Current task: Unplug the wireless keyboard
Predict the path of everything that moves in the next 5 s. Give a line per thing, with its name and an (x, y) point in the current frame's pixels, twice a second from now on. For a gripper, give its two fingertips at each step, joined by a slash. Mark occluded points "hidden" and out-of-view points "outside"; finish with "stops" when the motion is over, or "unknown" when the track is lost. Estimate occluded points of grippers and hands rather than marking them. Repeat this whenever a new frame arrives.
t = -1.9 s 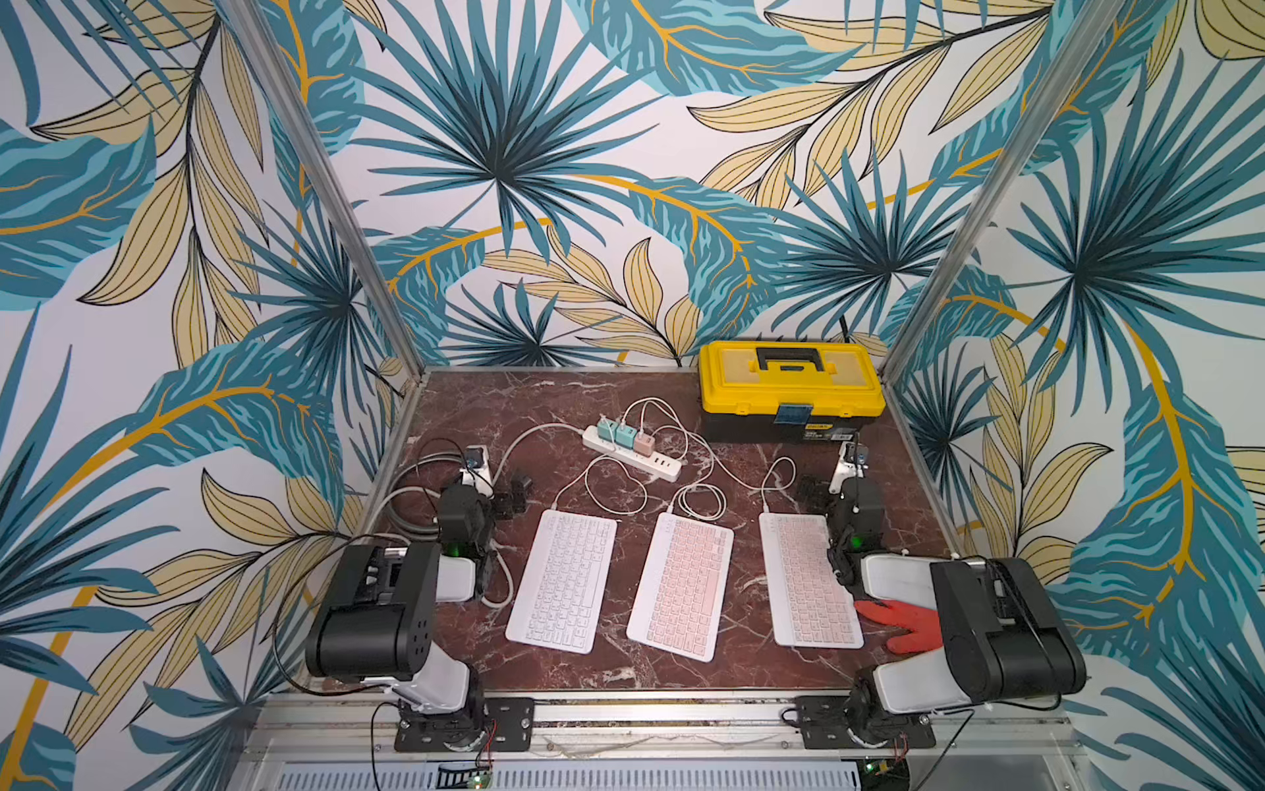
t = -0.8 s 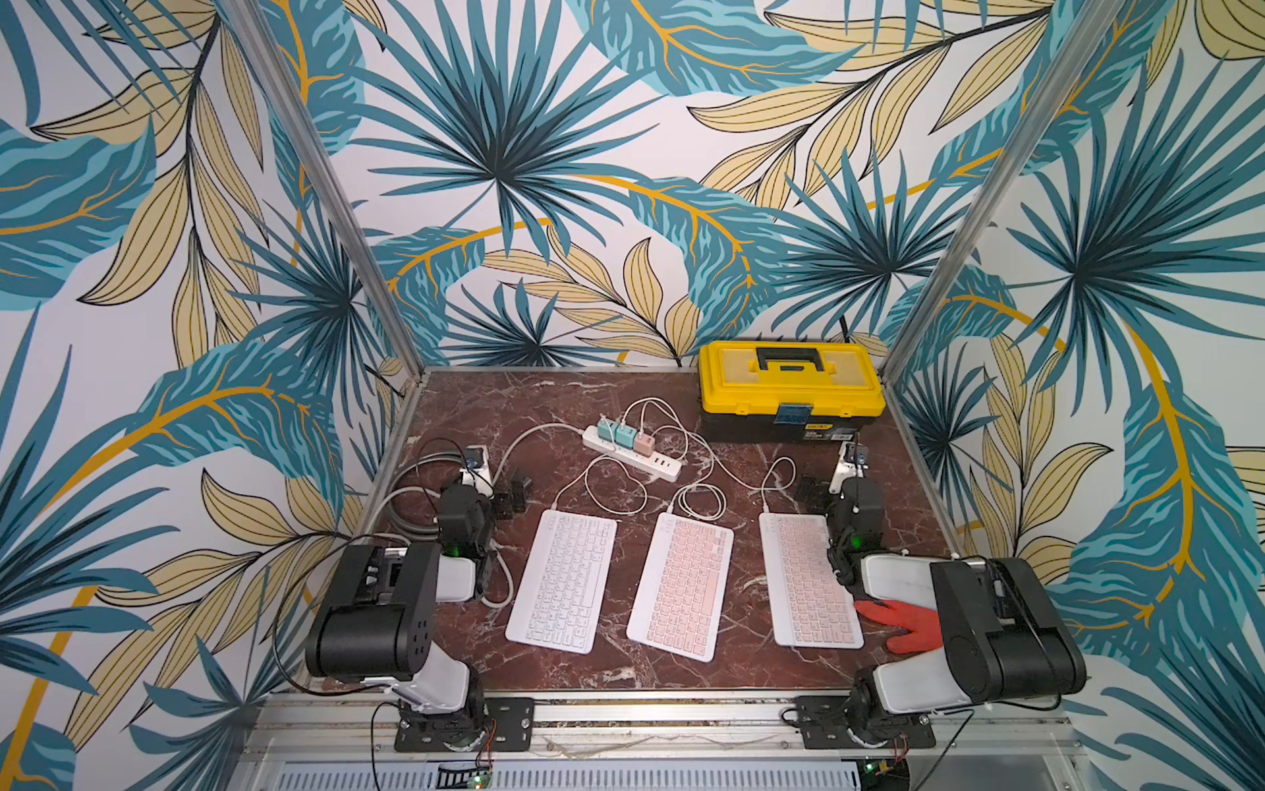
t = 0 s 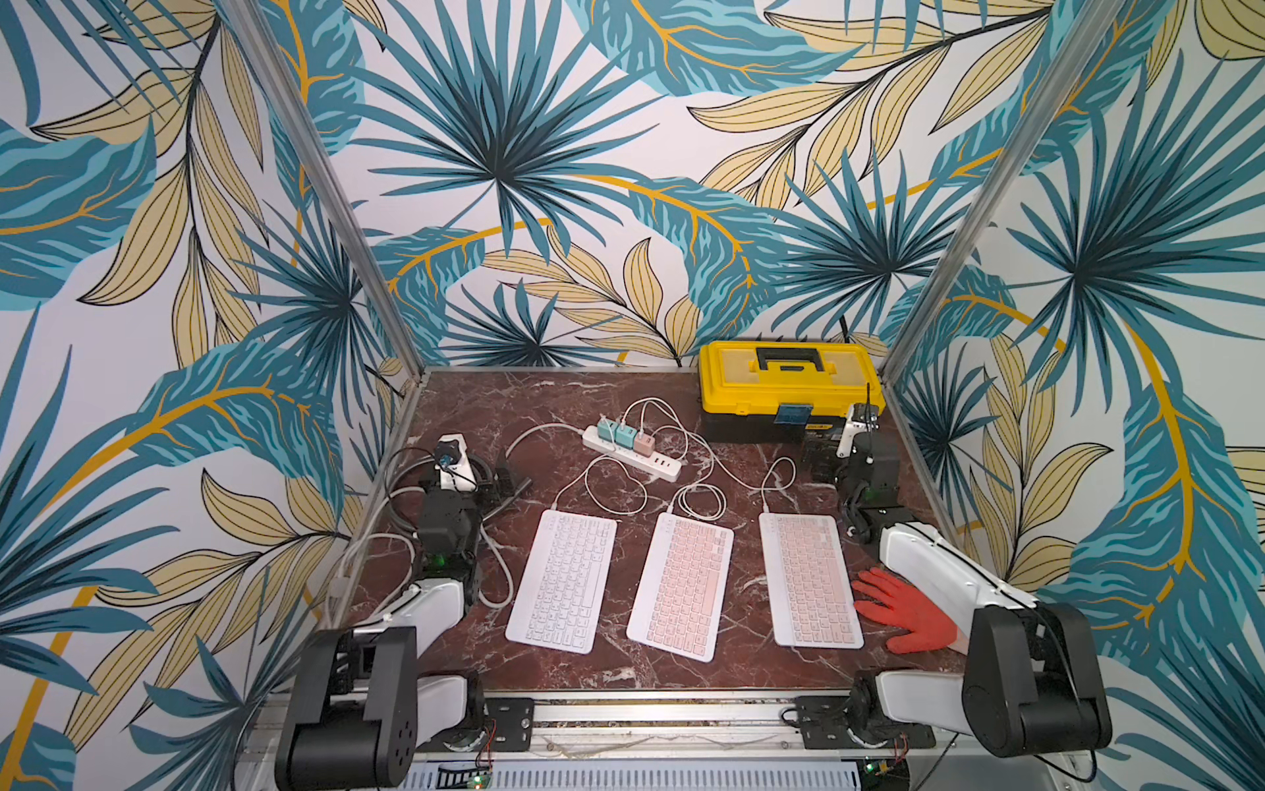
robot's left gripper: (447, 454)/(500, 449) (508, 449)/(549, 445) (619, 454)/(659, 459) (639, 494)/(676, 498) (609, 506)/(651, 515) (610, 503)/(651, 507) (613, 517)/(649, 519) (627, 512)/(663, 516) (629, 512)/(665, 516) (637, 509)/(672, 514) (697, 519)/(724, 533)
robot's right gripper: (807, 438)/(855, 447) (793, 479)/(835, 491) (781, 495)/(821, 504) (761, 496)/(801, 500) (753, 495)/(792, 499) (749, 500)/(783, 504) (749, 501)/(784, 504) (753, 509)/(777, 511) stops

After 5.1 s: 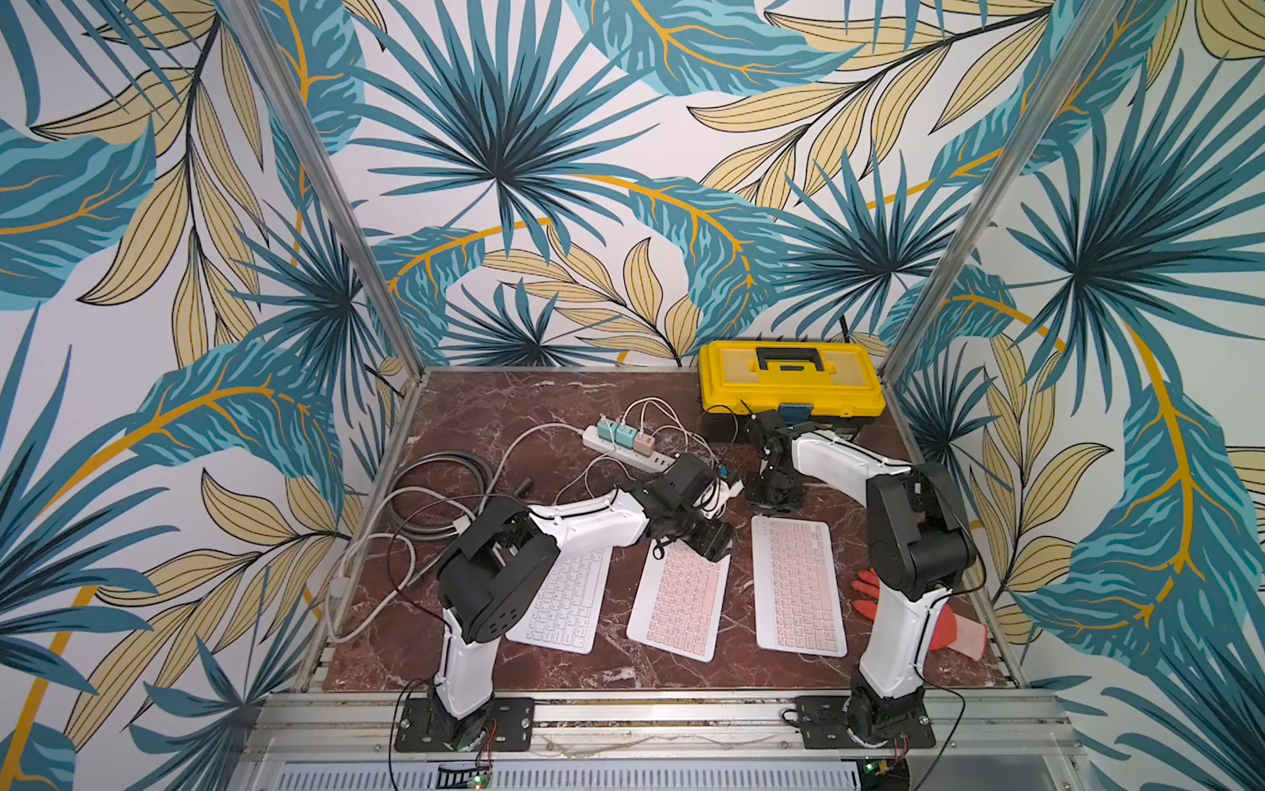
robot's left gripper: (714, 529)/(738, 548) (758, 560)/(768, 589) (774, 577)/(777, 607) (774, 578)/(777, 606) (771, 575)/(776, 602) (769, 574)/(773, 597) (785, 582)/(782, 610) stops

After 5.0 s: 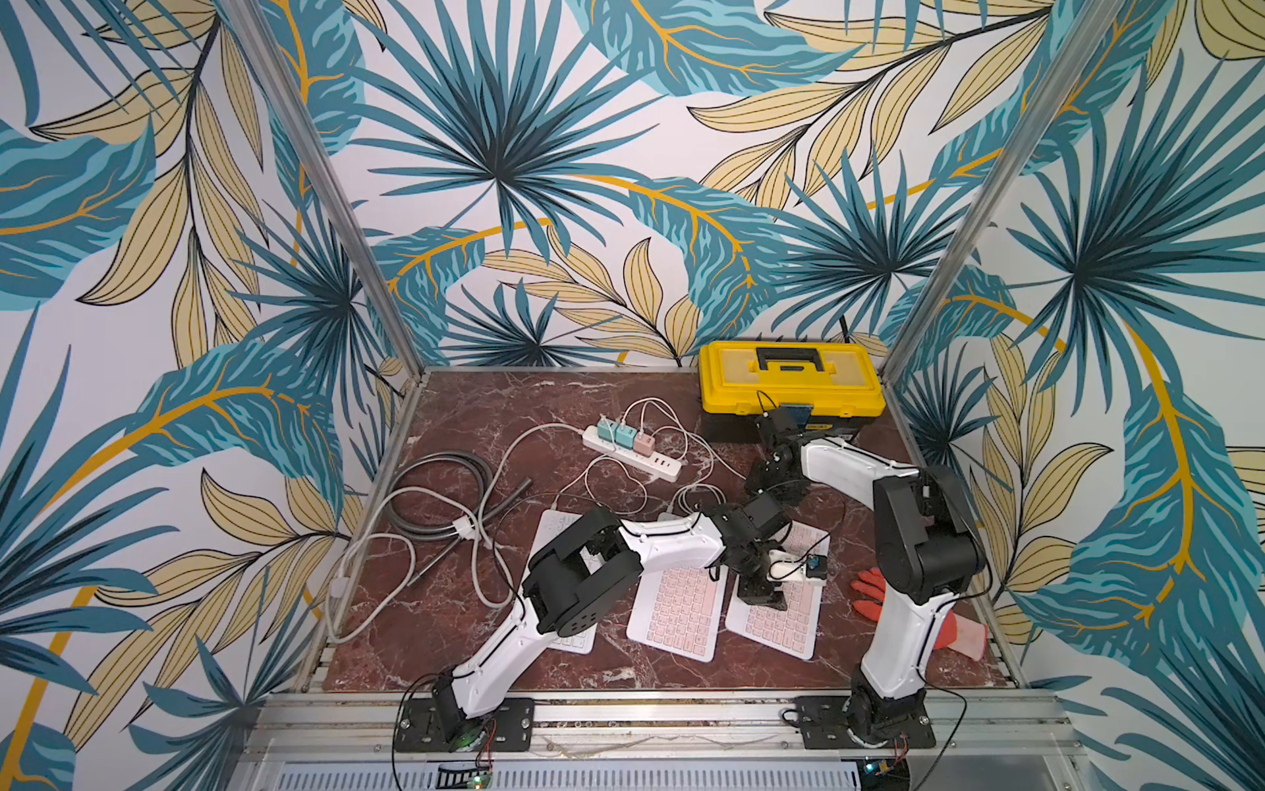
robot's left gripper: (786, 584)/(784, 610) (789, 576)/(789, 603) (786, 544)/(790, 570) (717, 467)/(734, 487) (620, 431)/(641, 430) (594, 470)/(613, 466) (603, 457)/(623, 452) (601, 451)/(622, 444) (603, 457)/(623, 447) (620, 470)/(635, 459) (599, 456)/(614, 445)
robot's right gripper: (760, 498)/(763, 499) (771, 493)/(781, 497) (785, 475)/(810, 481) (775, 467)/(801, 472) (720, 466)/(742, 460) (689, 447)/(708, 440) (654, 451)/(671, 442) (639, 450)/(656, 440) (634, 454)/(645, 446) (633, 464)/(645, 455) (634, 465)/(646, 457)

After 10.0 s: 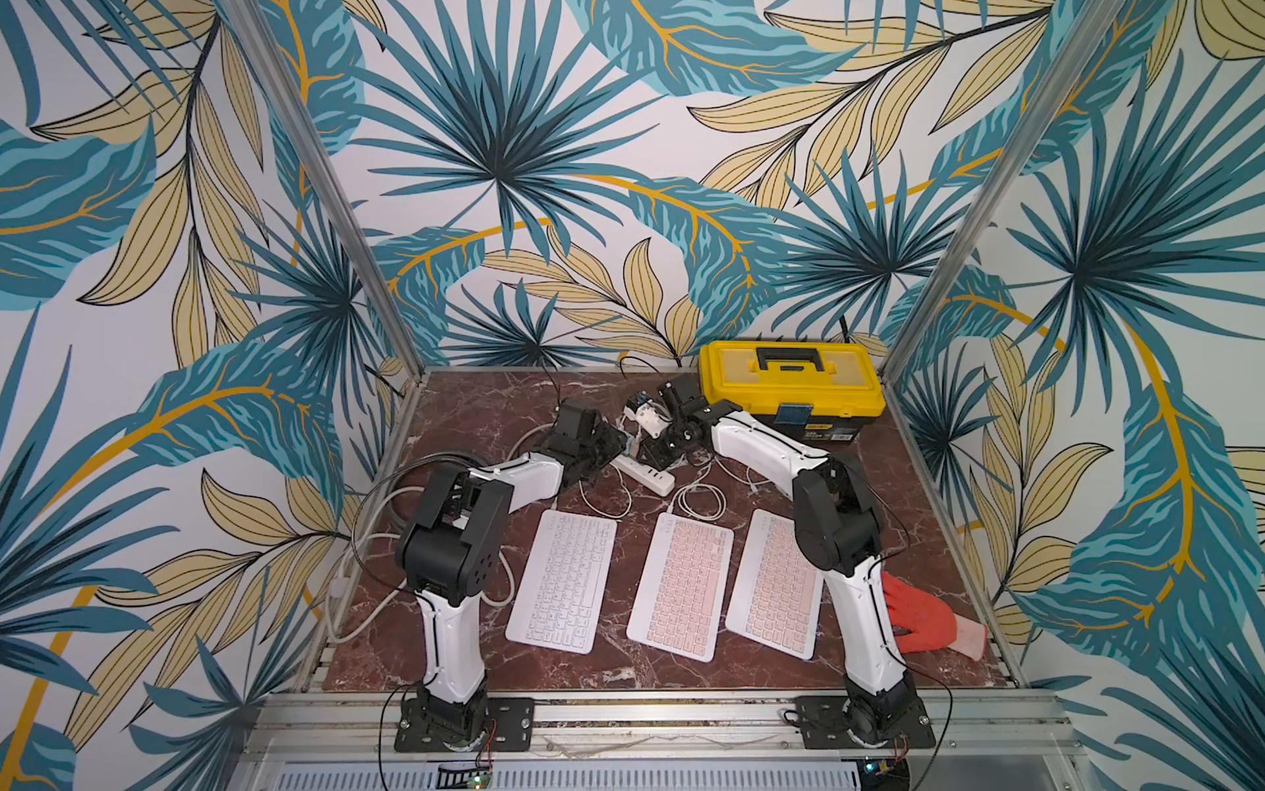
pink USB charger: hidden hidden (660, 431) (662, 439) (664, 455) (668, 461) (672, 461) (672, 460) (672, 459) (662, 457) (658, 461)
robot's left gripper: (609, 449)/(622, 439) (608, 452)/(621, 442) (605, 452)/(619, 441) (605, 441)/(627, 429) (652, 452)/(674, 453) (660, 452)/(675, 459) (658, 459)/(668, 464) (665, 463)/(670, 468) (665, 465)/(670, 468) (650, 460)/(656, 463) (643, 460)/(652, 463)
robot's right gripper: (639, 457)/(647, 451) (636, 454)/(643, 446) (656, 440)/(665, 434) (661, 451)/(669, 446) (661, 472)/(668, 466) (670, 474)/(673, 469) (670, 478)/(671, 472) (670, 477)/(671, 471) (668, 477)/(670, 470) (676, 458)/(686, 452) (653, 449)/(666, 454)

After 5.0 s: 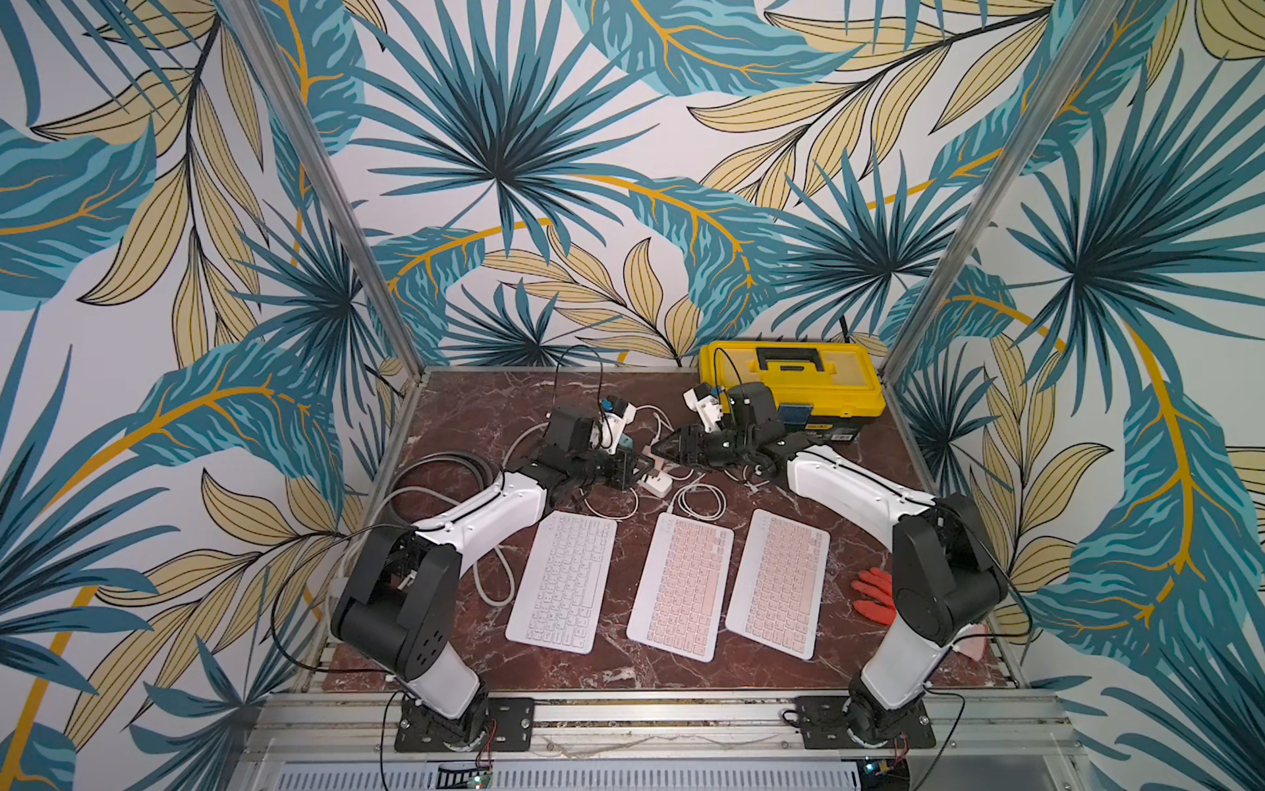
robot's right gripper: (653, 449)/(666, 454) (647, 445)/(659, 452) (648, 441)/(664, 449) (645, 449)/(651, 452) (649, 449)/(650, 450) (648, 449)/(649, 451) (653, 439)/(655, 440) (675, 432)/(677, 433) (728, 447)/(730, 447) (762, 472)/(764, 472) (768, 488)/(771, 489)

